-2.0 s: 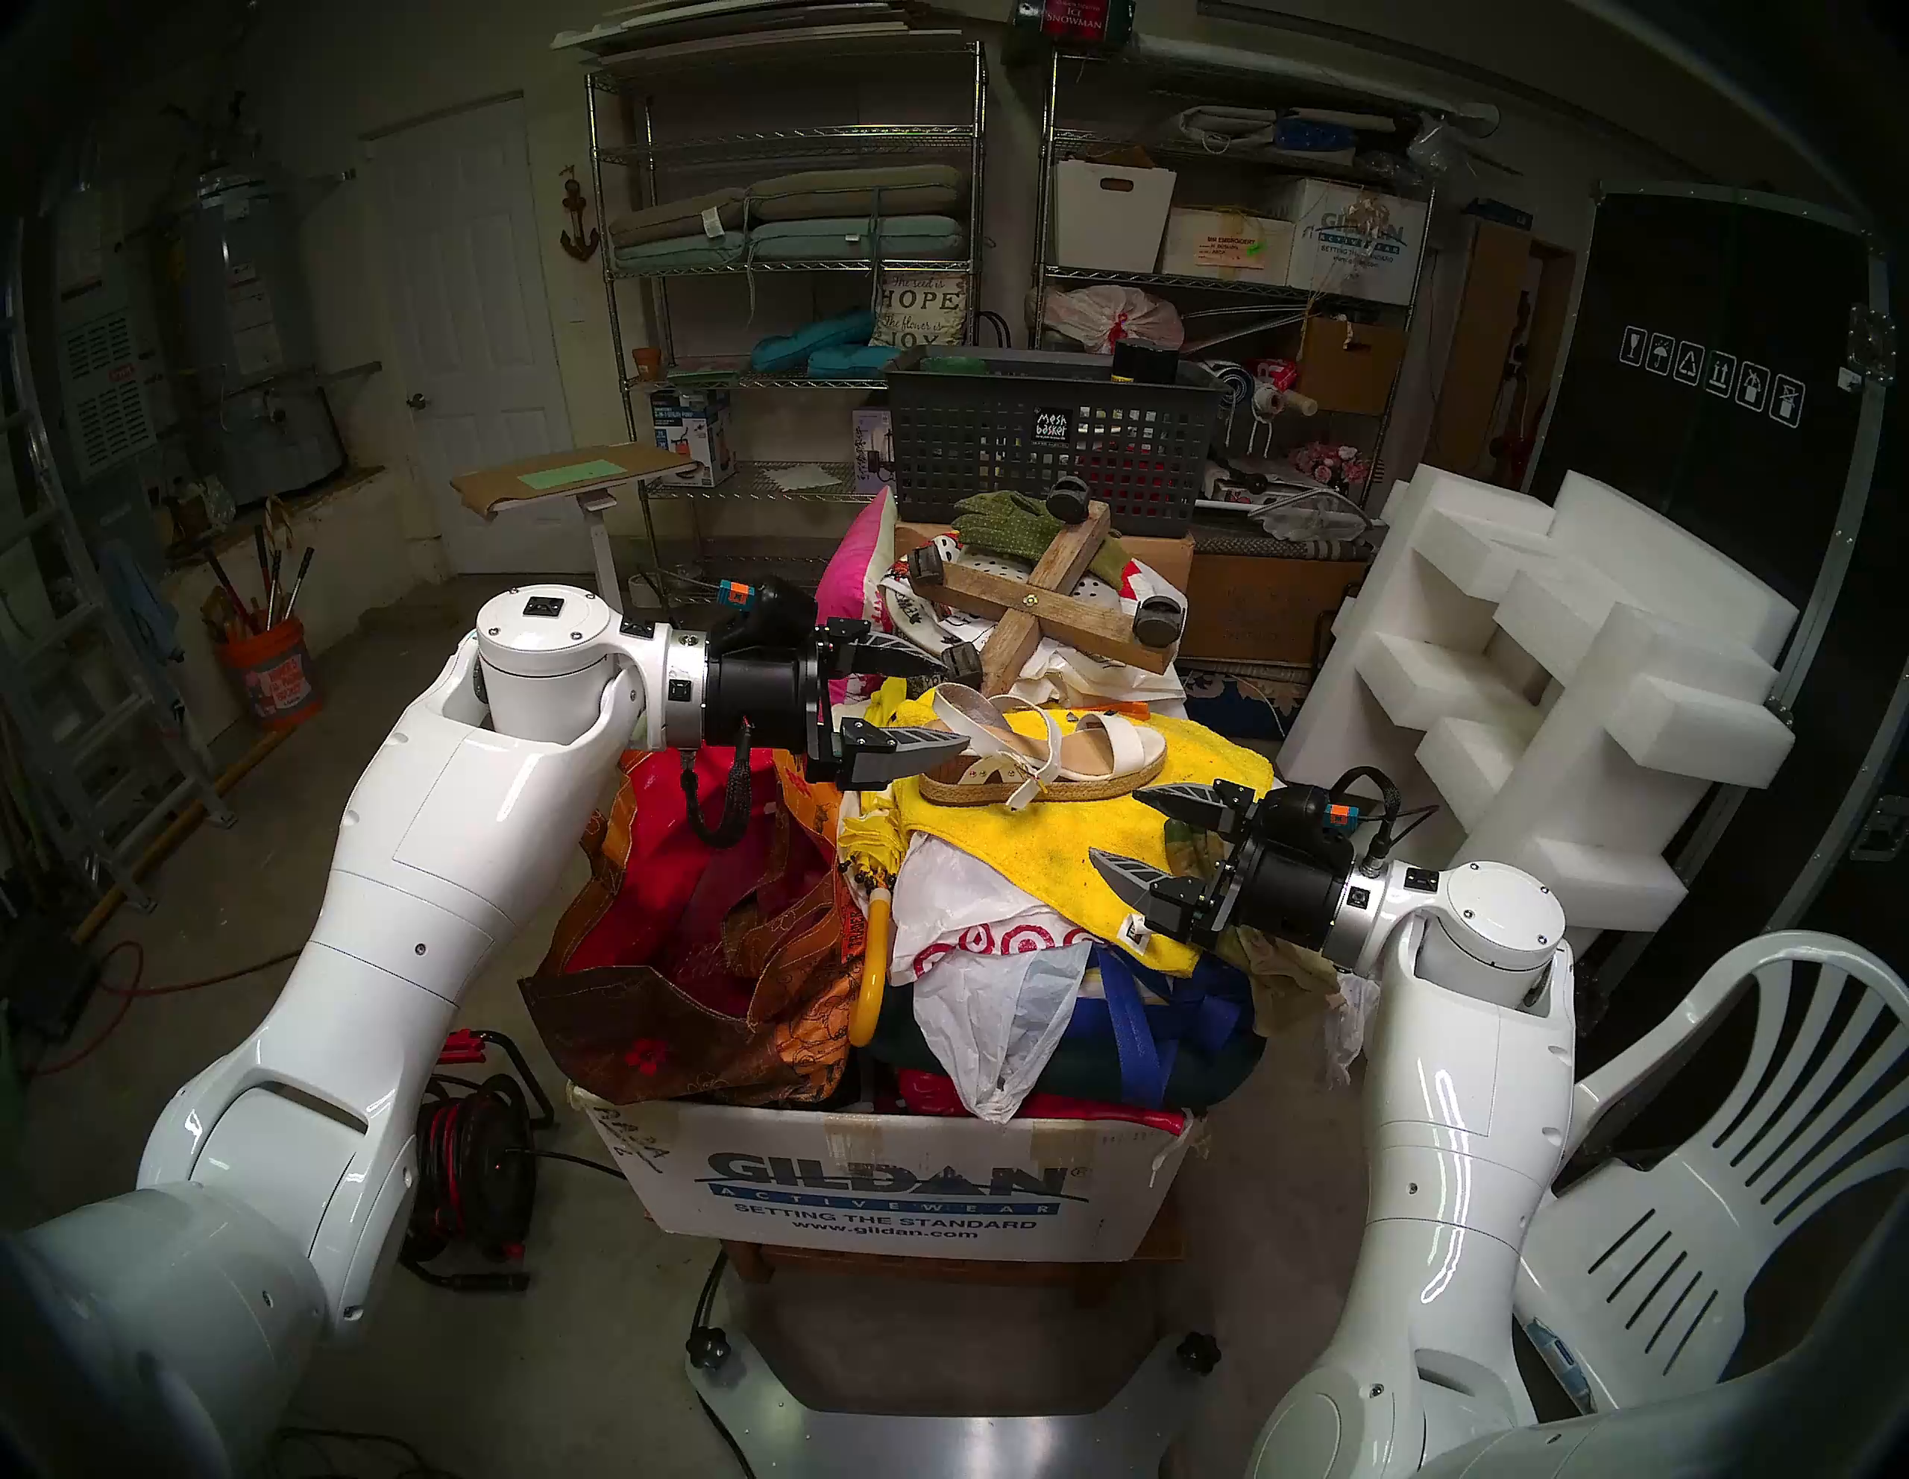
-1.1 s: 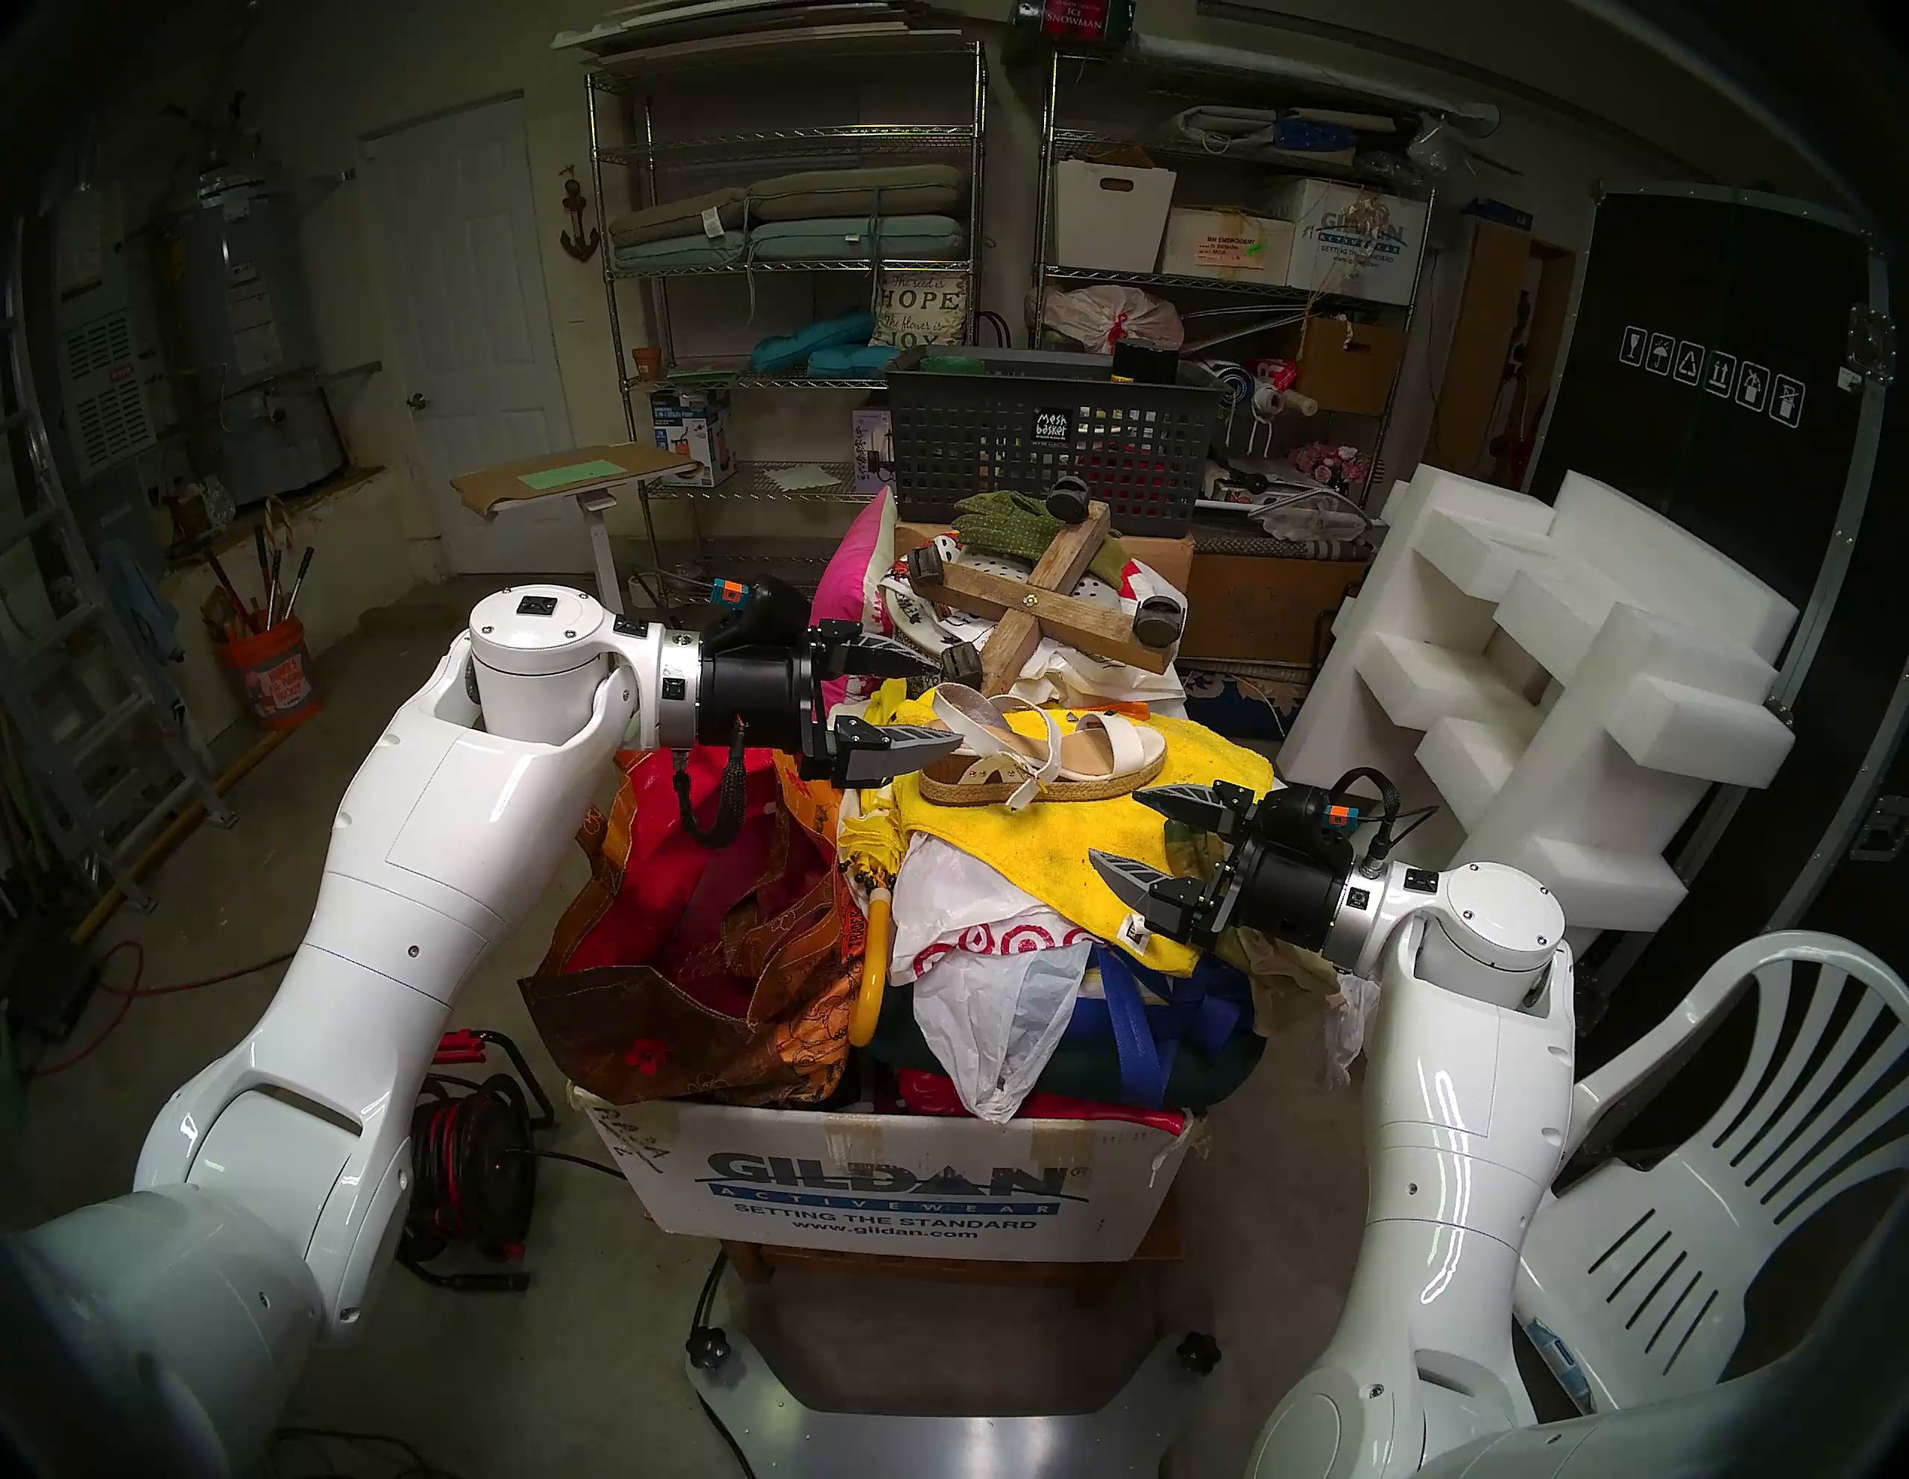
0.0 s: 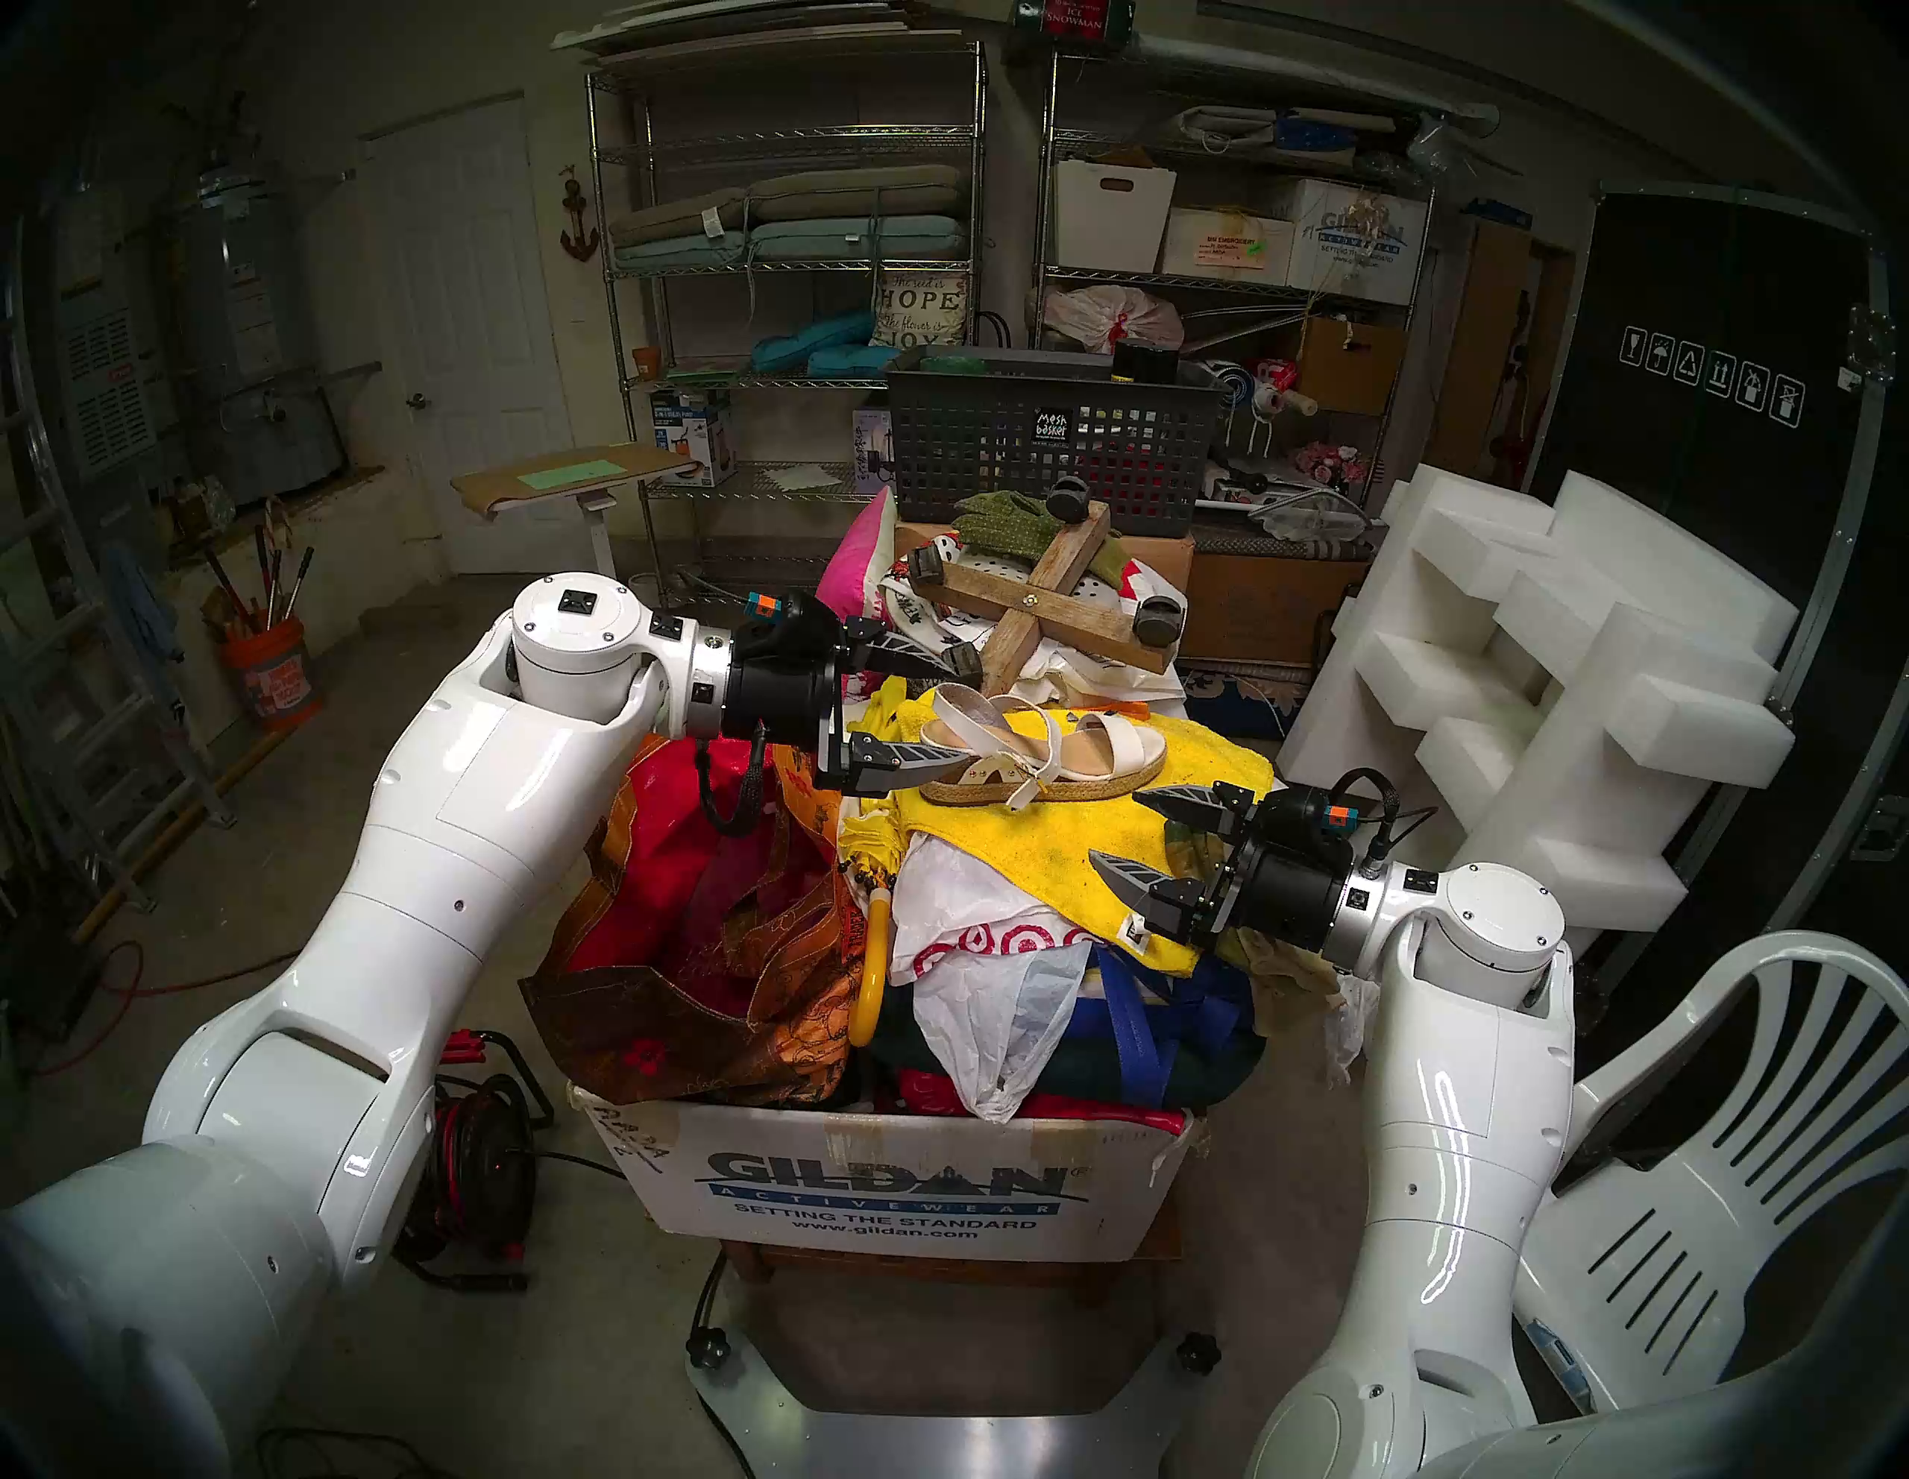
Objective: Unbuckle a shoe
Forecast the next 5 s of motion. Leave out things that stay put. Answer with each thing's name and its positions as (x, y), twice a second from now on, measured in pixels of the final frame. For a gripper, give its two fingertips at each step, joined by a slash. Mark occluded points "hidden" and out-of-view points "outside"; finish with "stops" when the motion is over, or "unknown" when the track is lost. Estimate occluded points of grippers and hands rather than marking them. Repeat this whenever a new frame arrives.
robot's left gripper: (956, 673)/(969, 752) (974, 677)/(980, 760) (993, 667)/(996, 753) (993, 680)/(989, 766) (1005, 673)/(1001, 761) (1016, 694)/(1008, 784) (1018, 709)/(1008, 799) (1011, 723)/(1000, 807) (1013, 727)/(1006, 794) (1008, 743)/(1006, 773) (1007, 748)/(1006, 766)

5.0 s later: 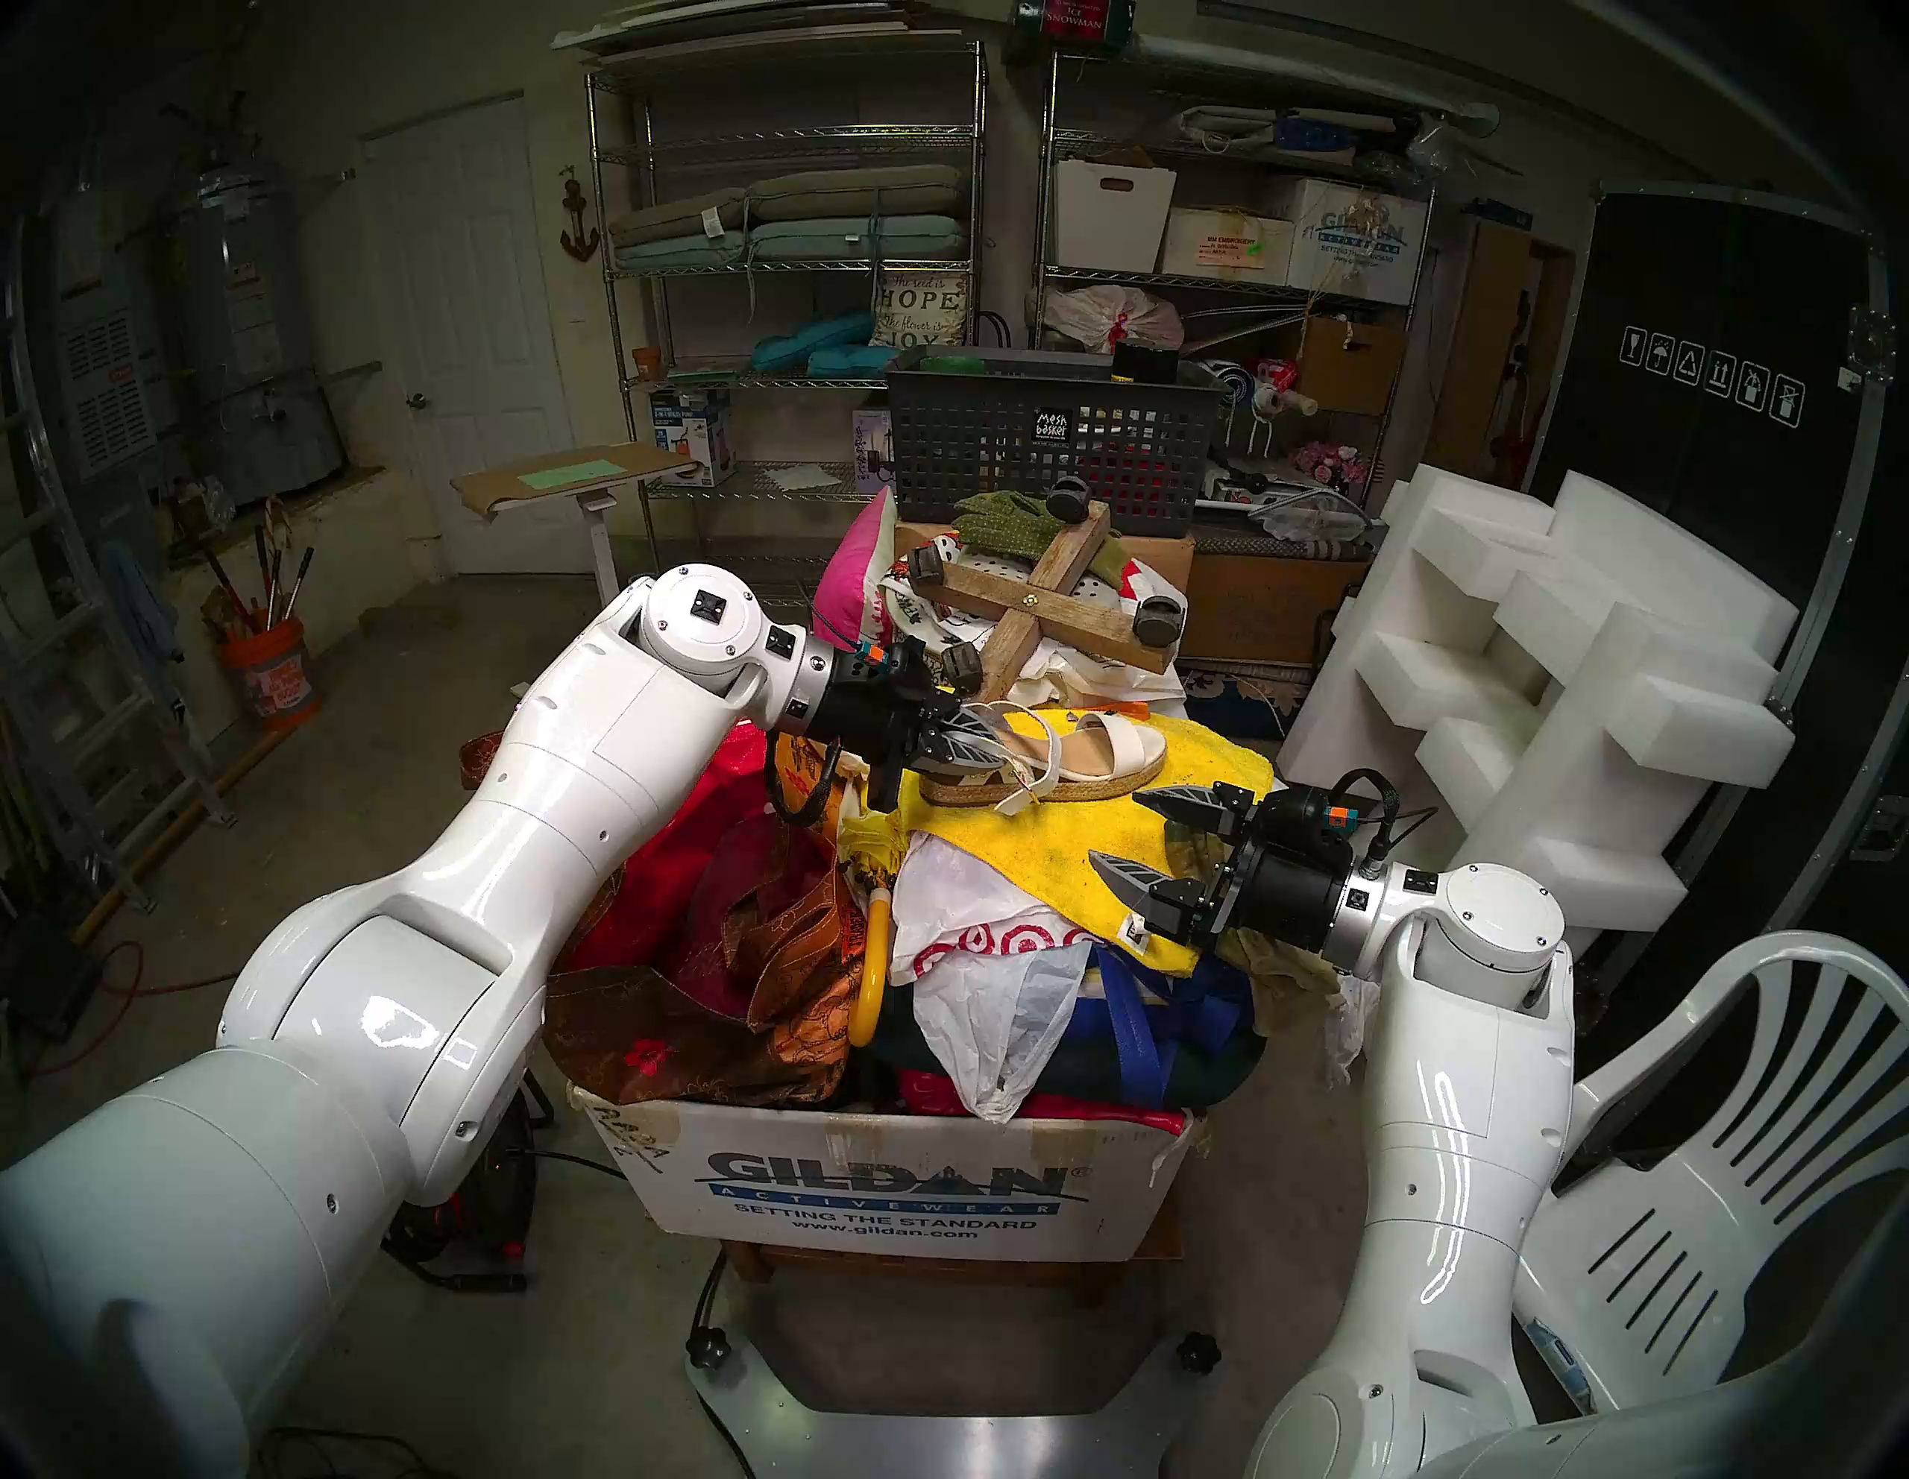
robot's left gripper: (1007, 748)/(1006, 766) (1001, 754)/(1000, 766) (1000, 755)/(999, 766) (993, 730)/(990, 776) (977, 700)/(973, 798) (965, 734)/(962, 831) (963, 733)/(962, 828) (956, 722)/(961, 812) stops
robot's right gripper: (1132, 796)/(1090, 855) (1132, 796)/(1090, 855) (1132, 796)/(1090, 855) (1132, 797)/(1090, 855) (1132, 797)/(1090, 855) (1132, 797)/(1090, 855) (1132, 797)/(1090, 855) (1130, 796)/(1088, 855) (1109, 783)/(1064, 842) (1077, 787)/(1031, 844) (1058, 793)/(1014, 848)

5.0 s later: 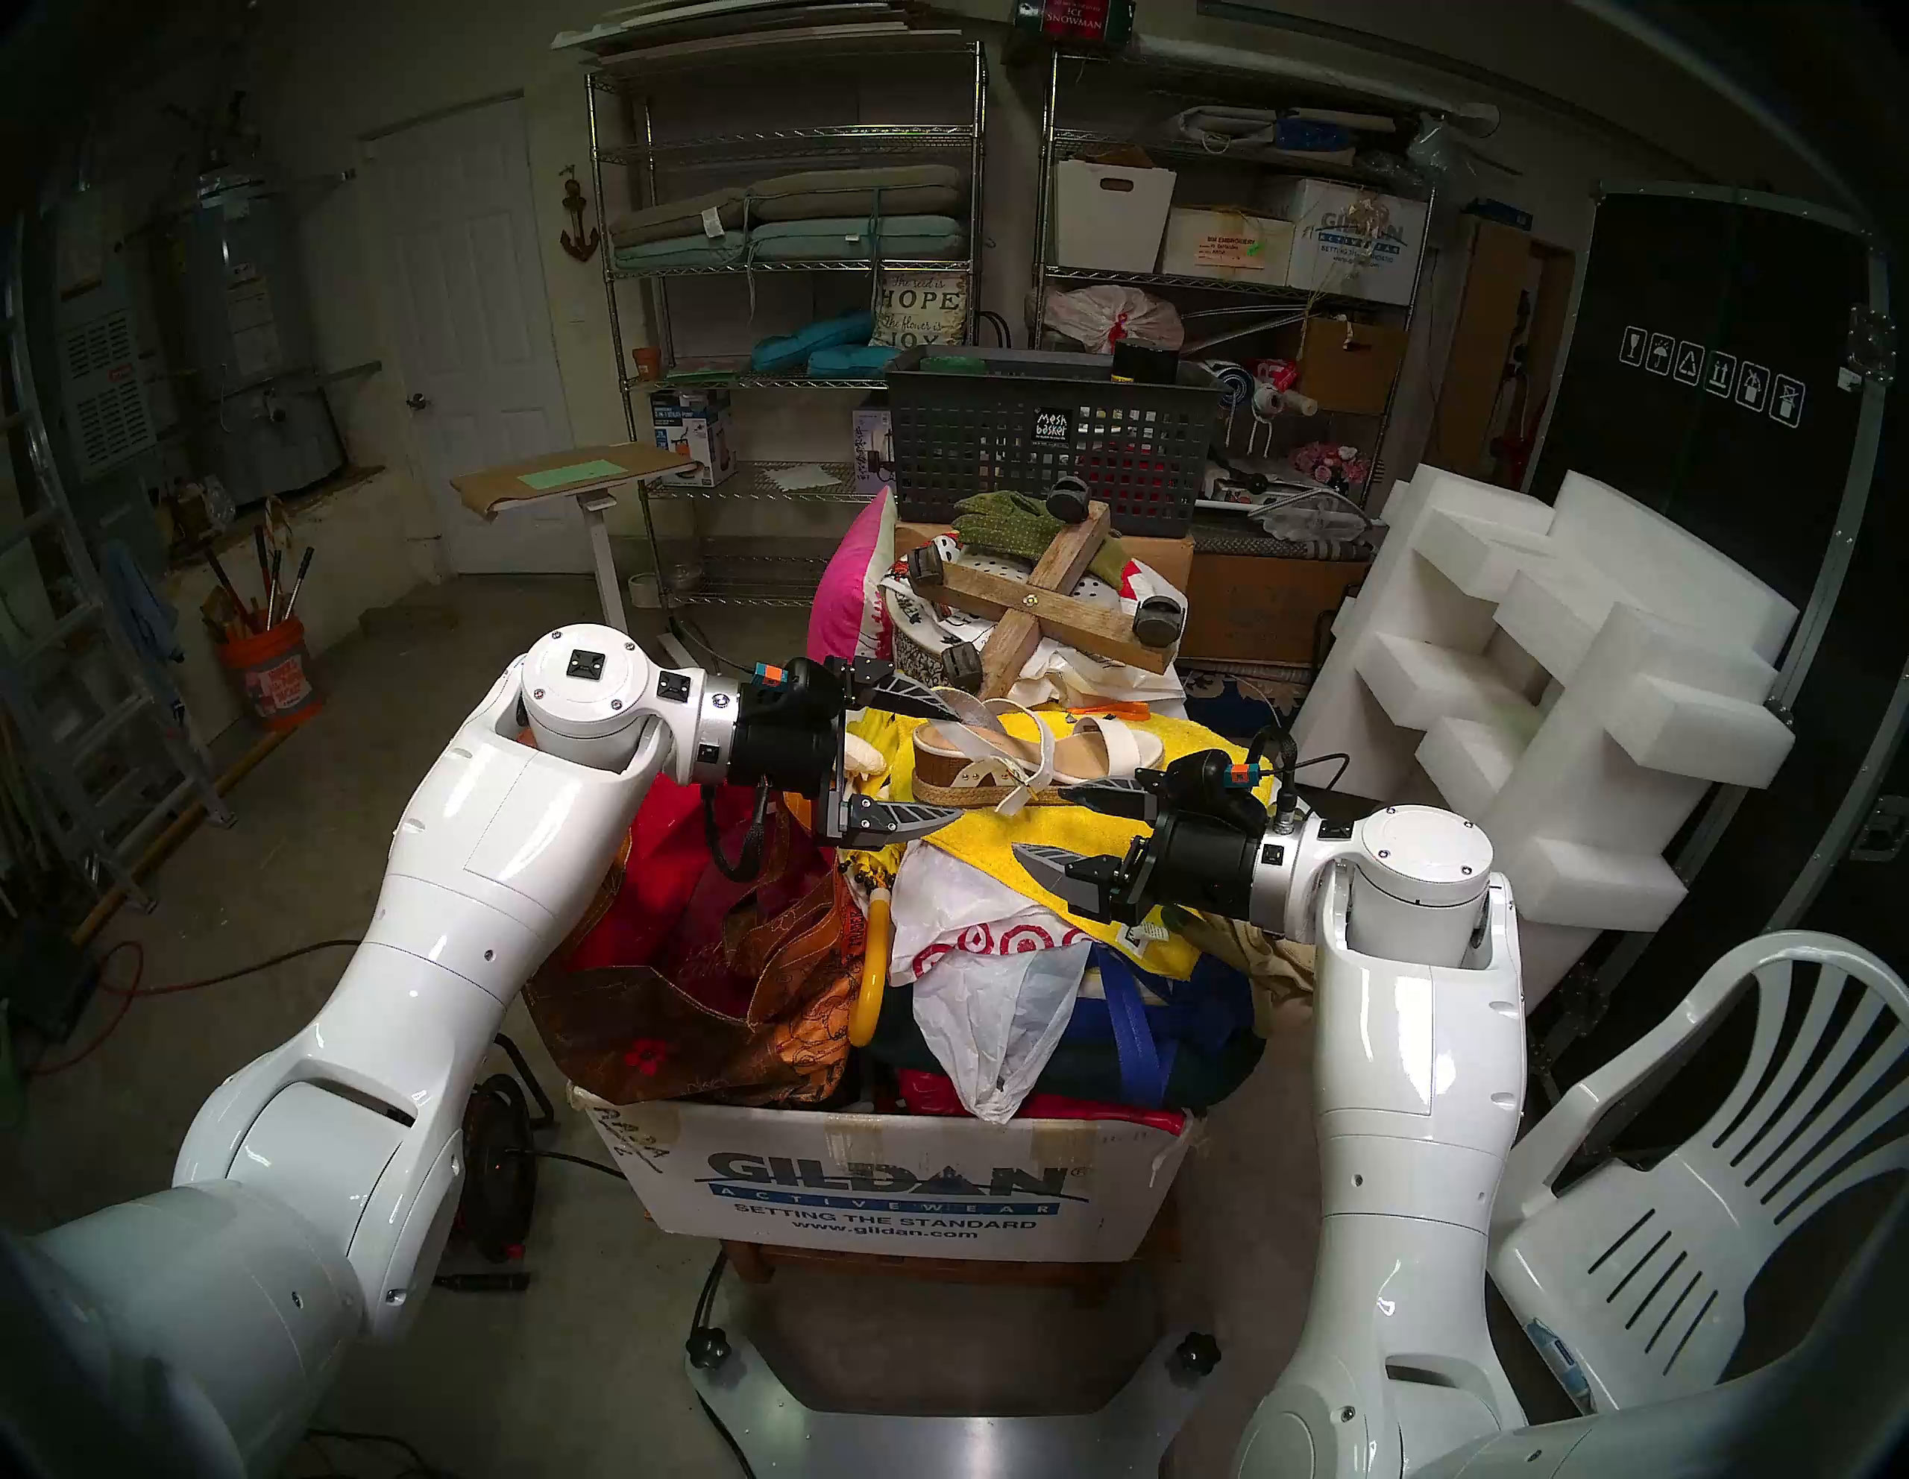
robot's right gripper: (1058, 793)/(1014, 848) (1048, 783)/(1006, 833) (1039, 780)/(1006, 819) (1046, 770)/(1010, 809) (1058, 761)/(1017, 803) (1075, 780)/(1028, 829) (1057, 799)/(1013, 851) (1053, 787)/(1001, 837) (1057, 786)/(1003, 837) (1048, 802)/(999, 855) (1024, 805)/(978, 856)

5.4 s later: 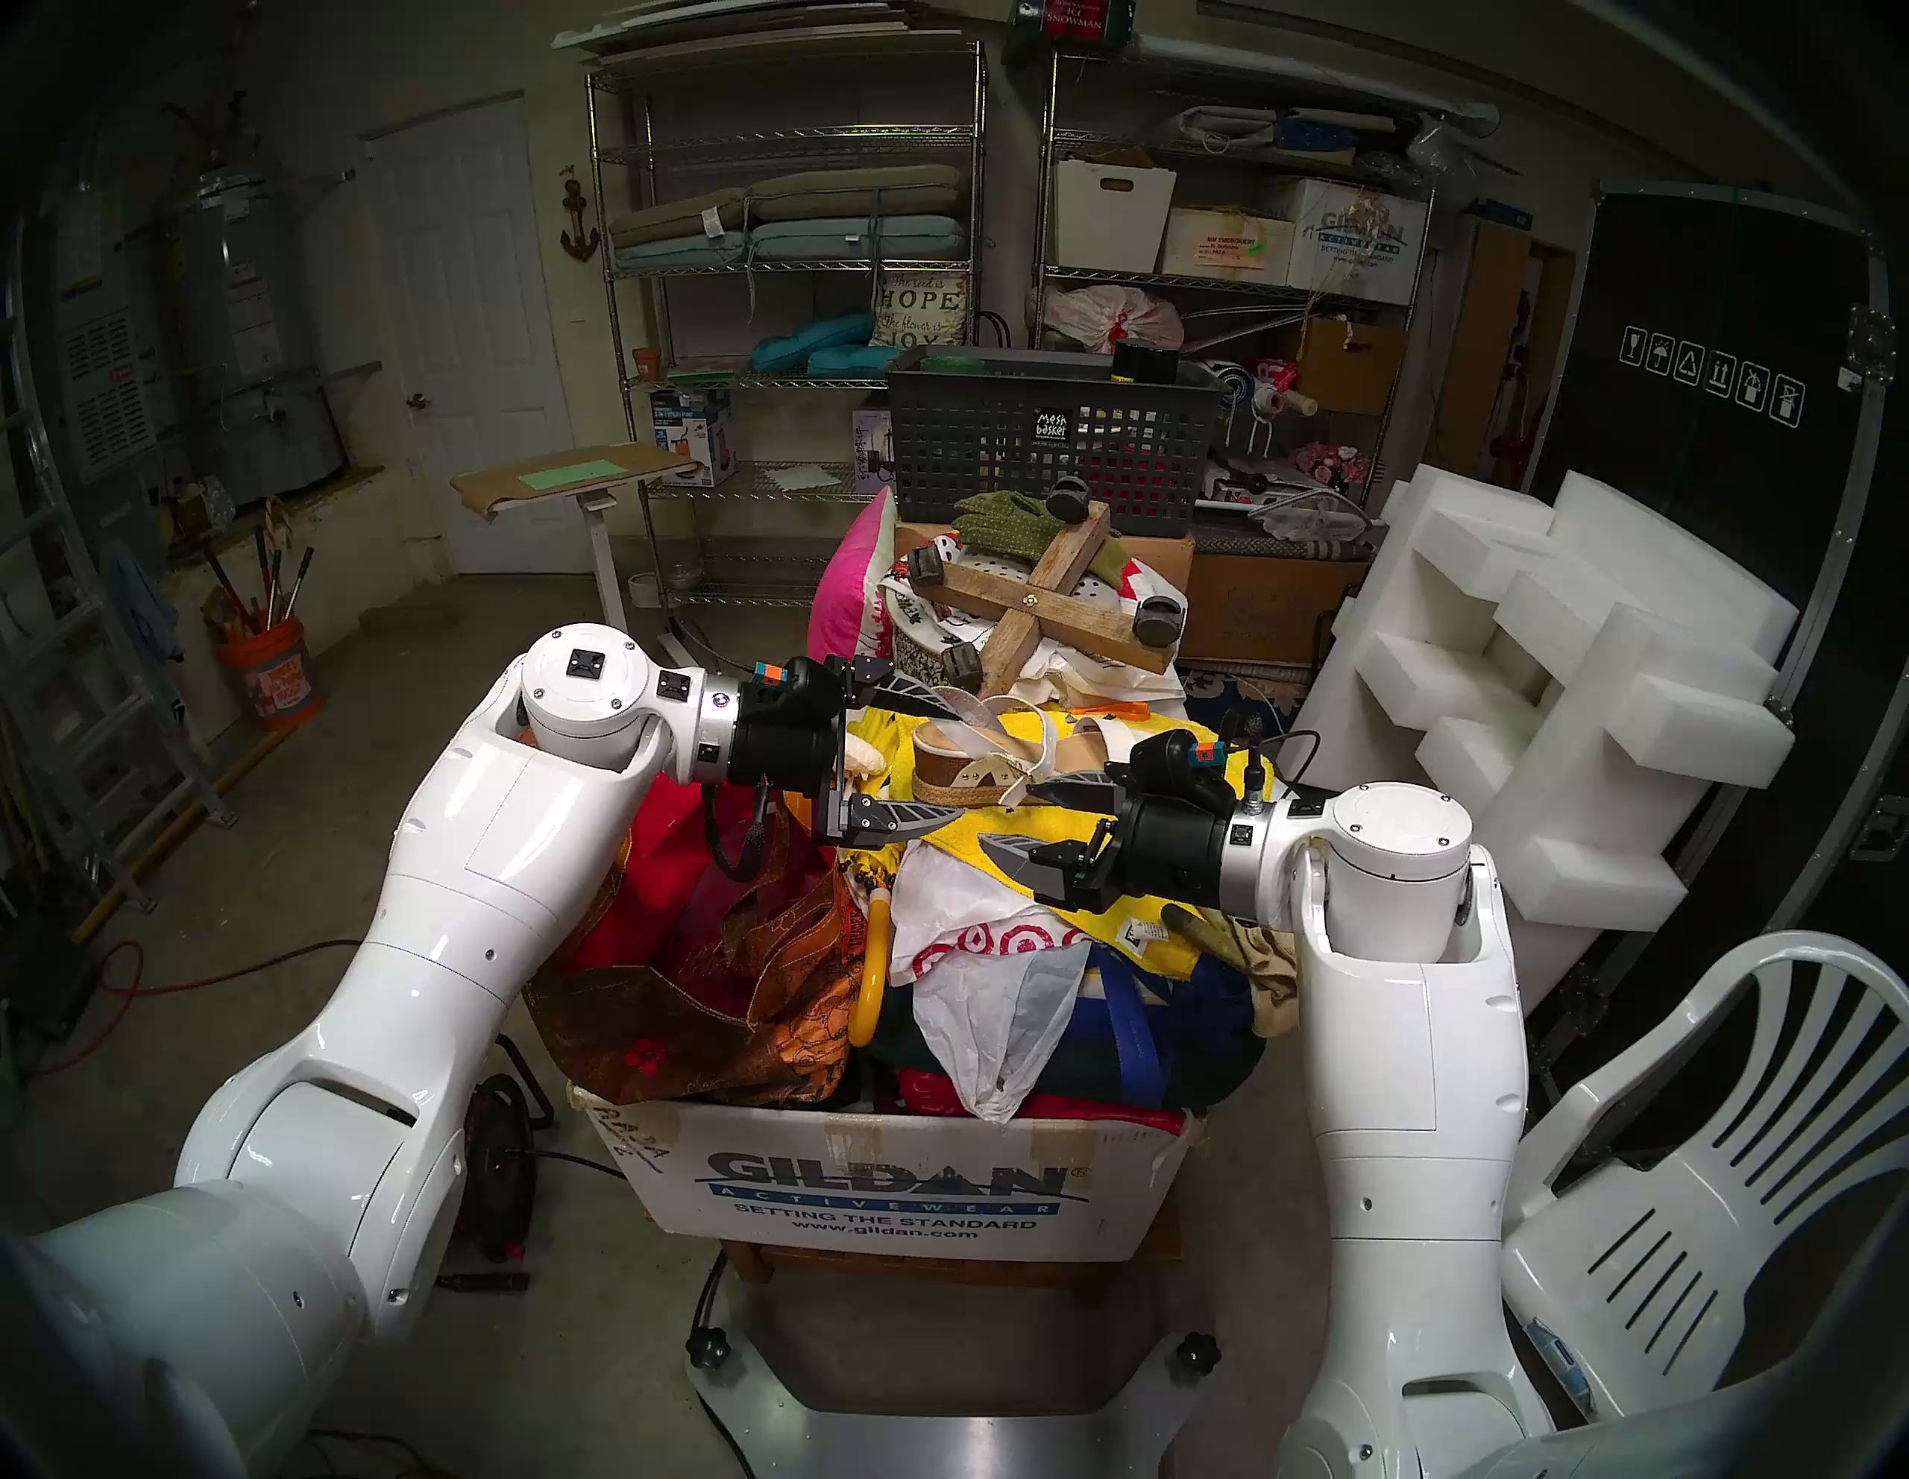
robot's right gripper: (1026, 789)/(980, 839) (1030, 778)/(982, 828) (1031, 772)/(983, 820) (1031, 763)/(980, 811) (1040, 746)/(984, 790) (1051, 742)/(997, 779) (1051, 740)/(1008, 768) (1039, 743)/(1013, 760) (1042, 742)/(1021, 755) stops

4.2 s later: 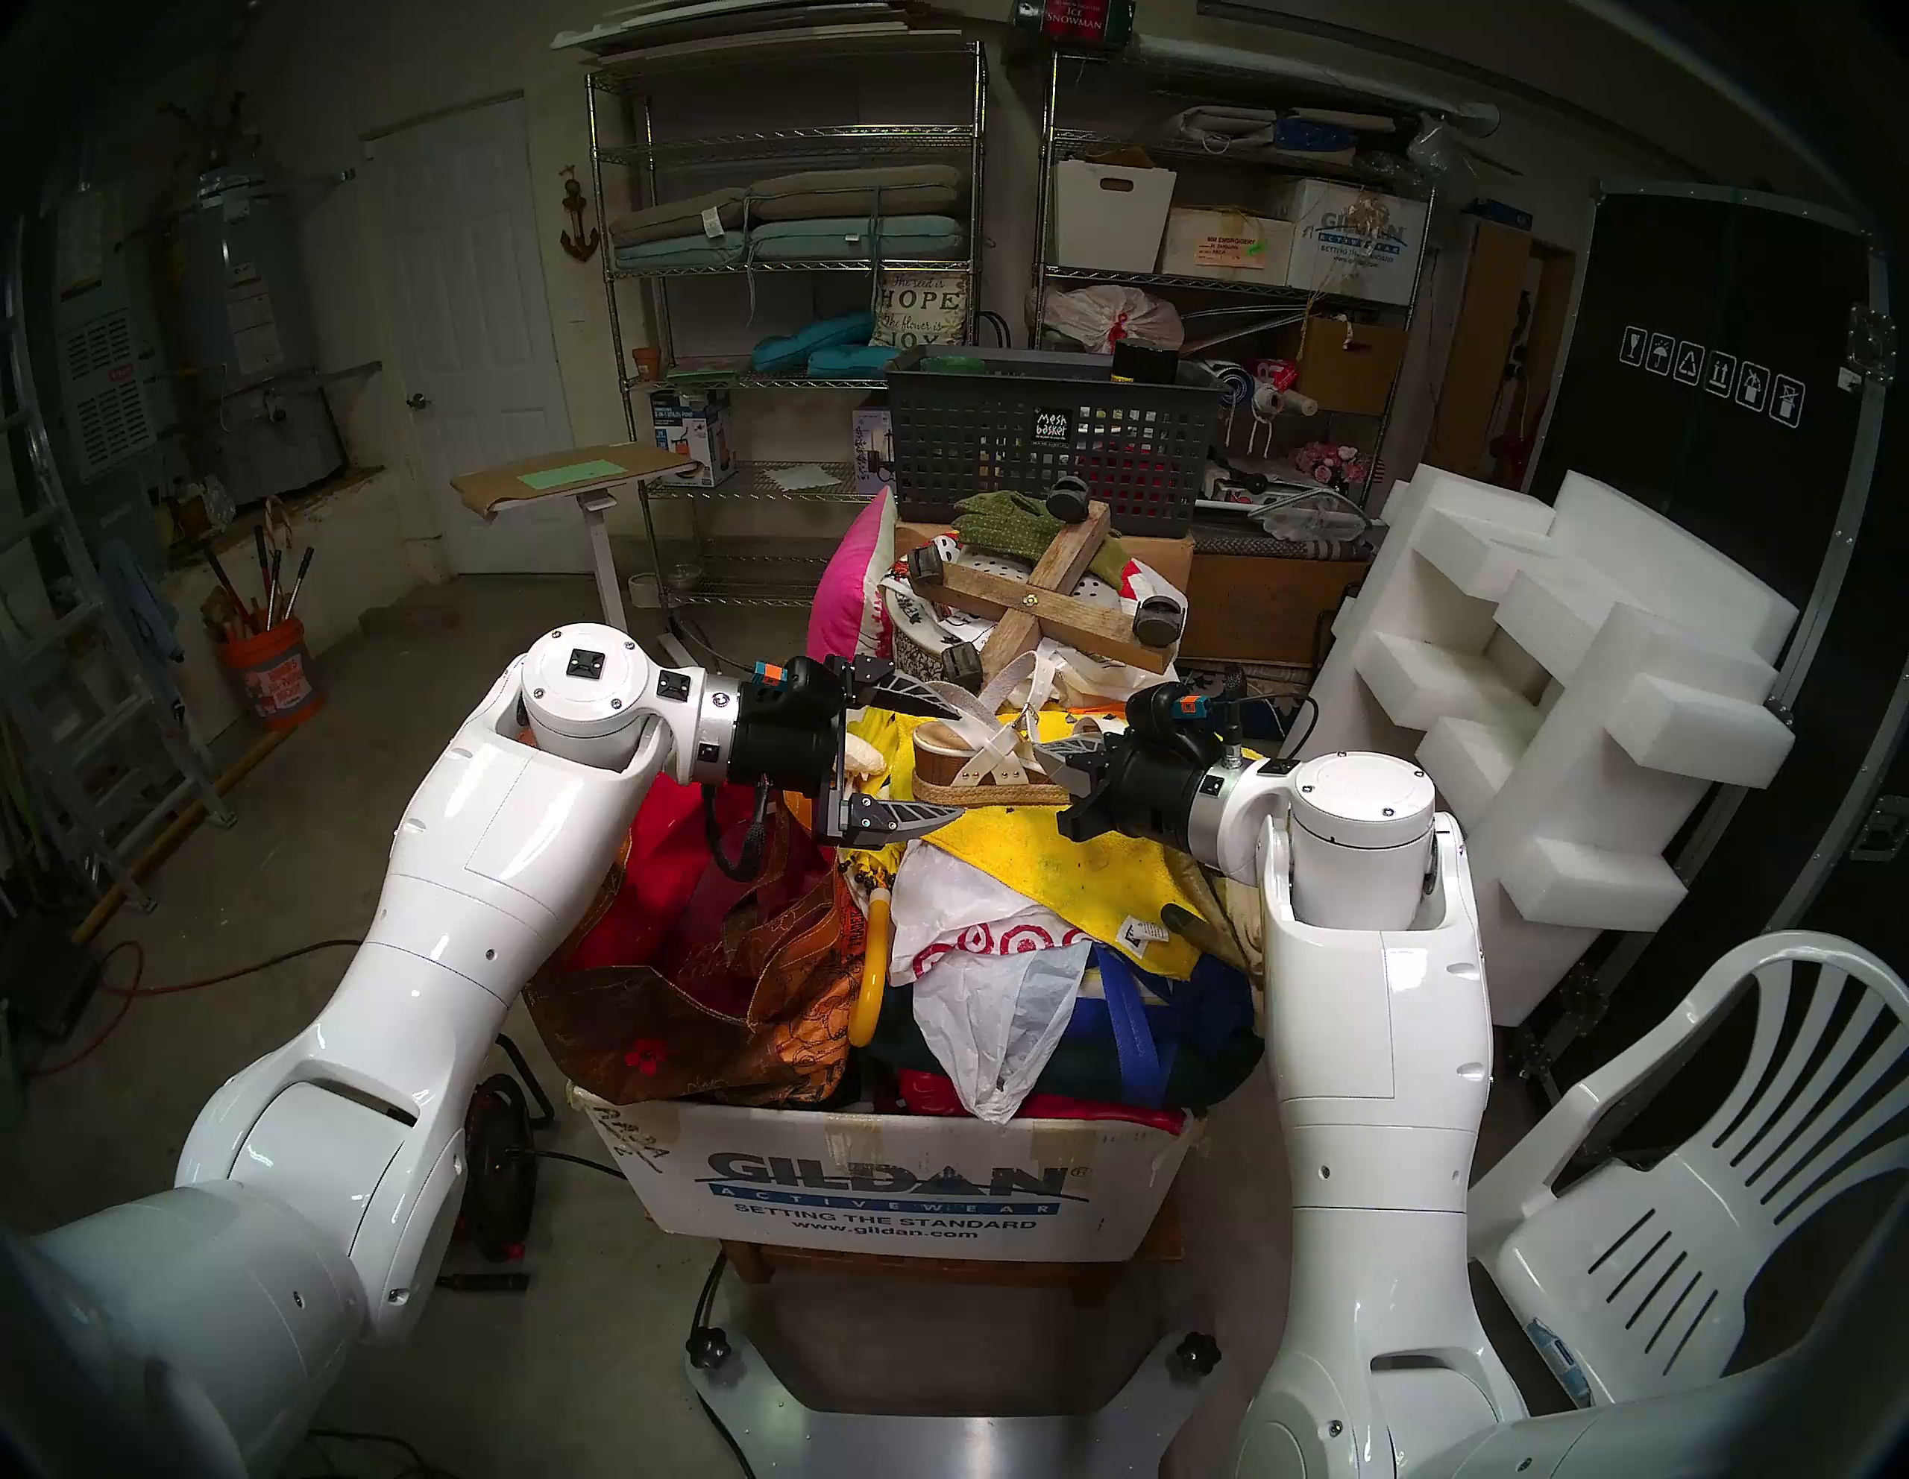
robot's right gripper: (1041, 744)/(1029, 752) (1042, 743)/(1036, 747) (1049, 736)/(1028, 750) (1052, 734)/(1024, 751) (1056, 729)/(1017, 754) (1065, 719)/(1022, 743) (1057, 721)/(1030, 736) (1053, 717)/(1026, 732) (1044, 709)/(1017, 724) stops

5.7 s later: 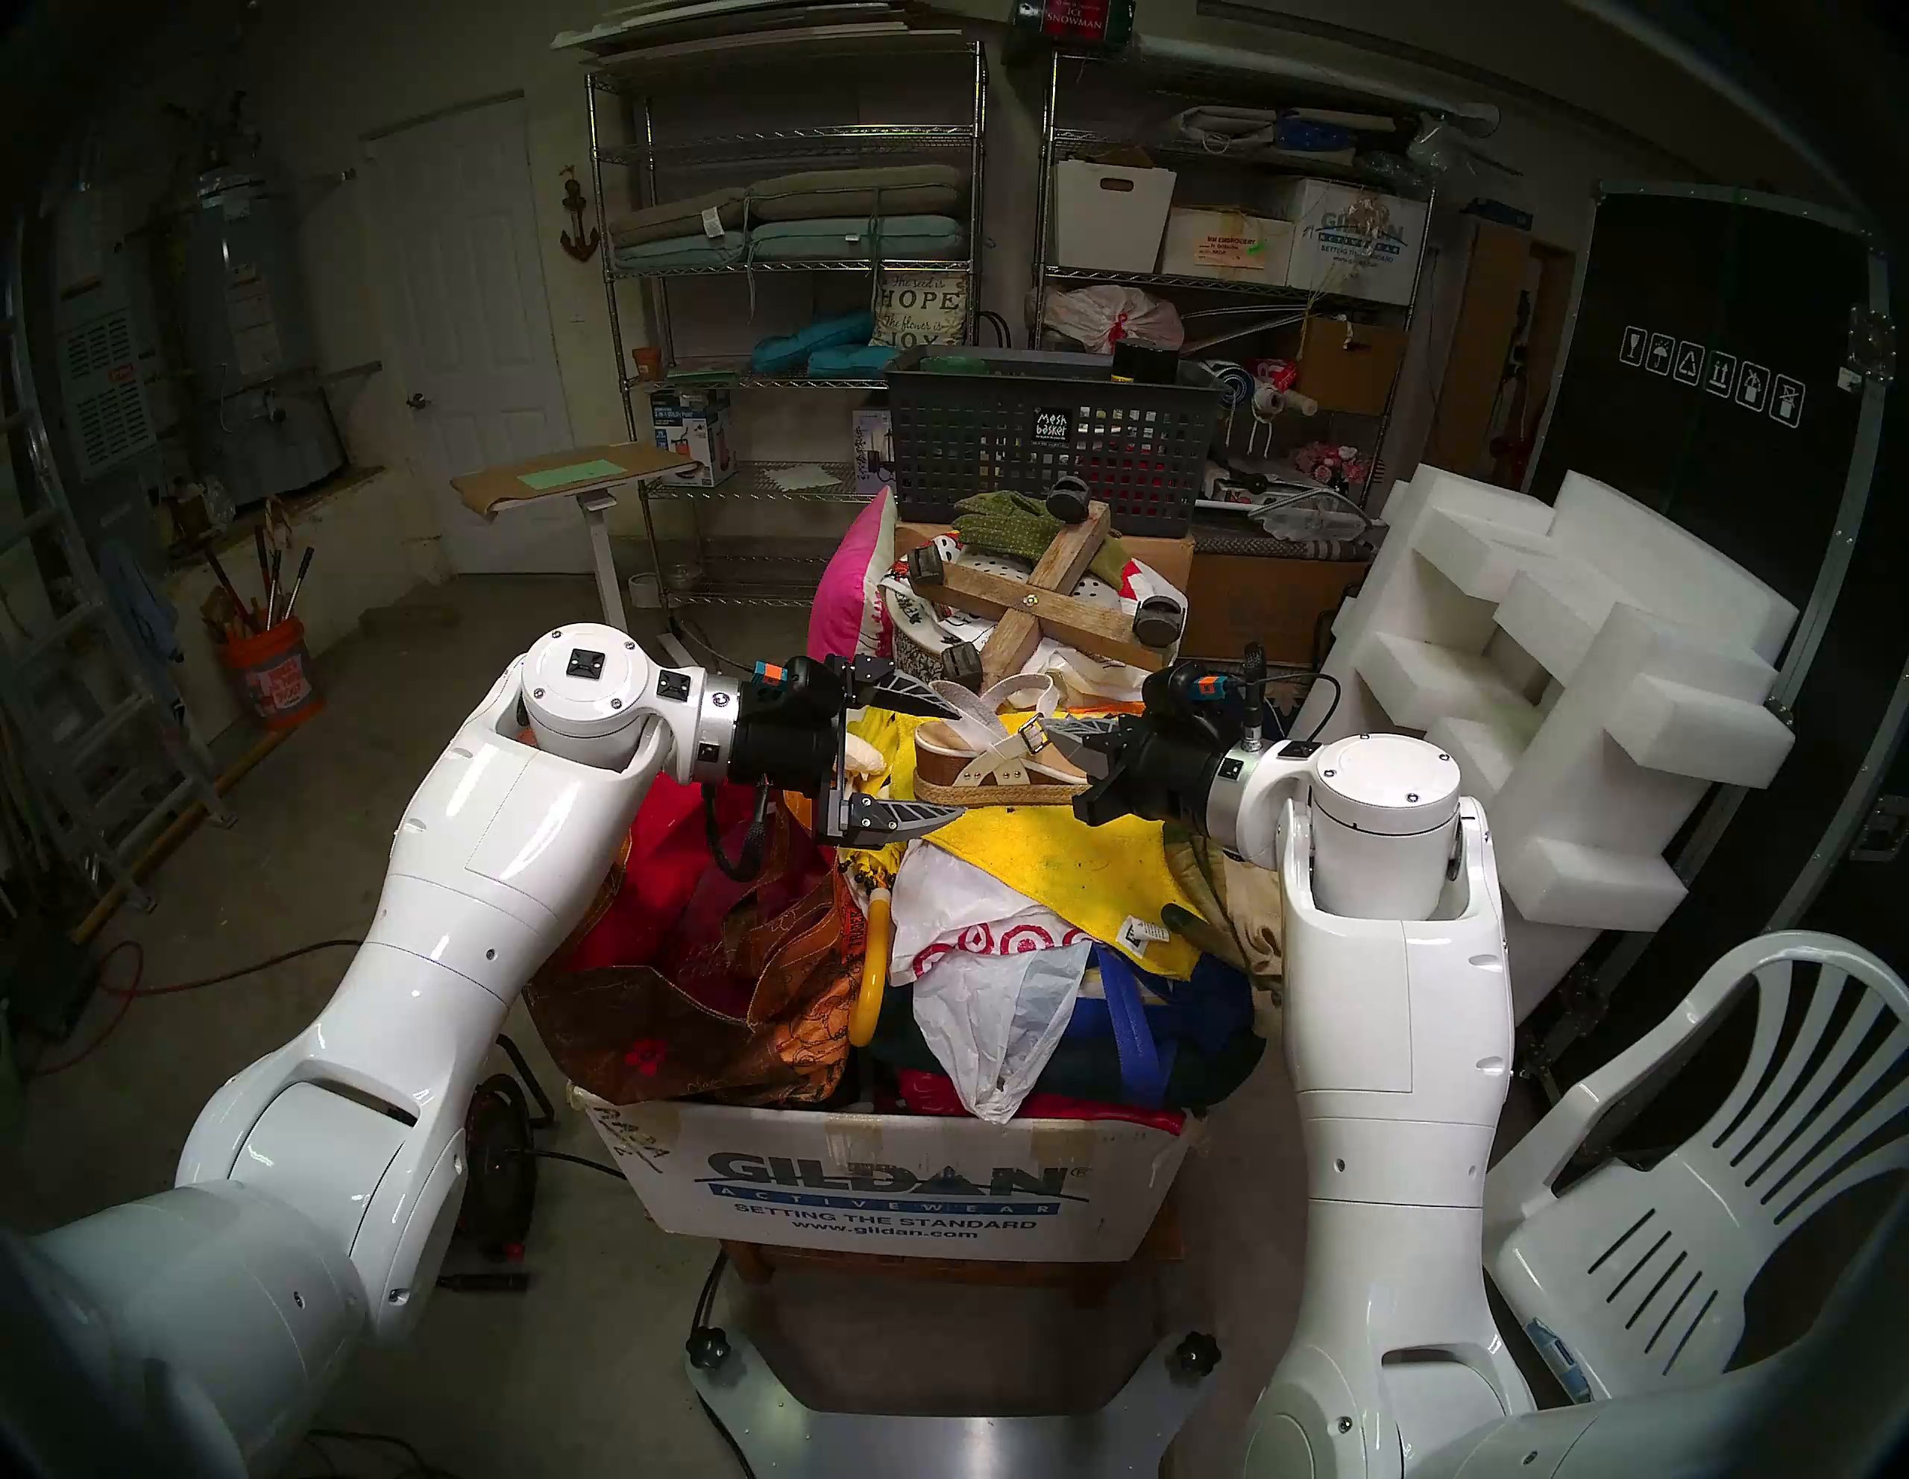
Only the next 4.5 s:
robot's left gripper: (959, 715)/(965, 806) (959, 715)/(965, 806) (959, 715)/(965, 806) (959, 715)/(965, 806) (959, 715)/(965, 806) (960, 717)/(967, 806) (961, 709)/(973, 794) (973, 698)/(992, 782) (980, 682)/(1011, 756) (991, 672)/(1028, 741)

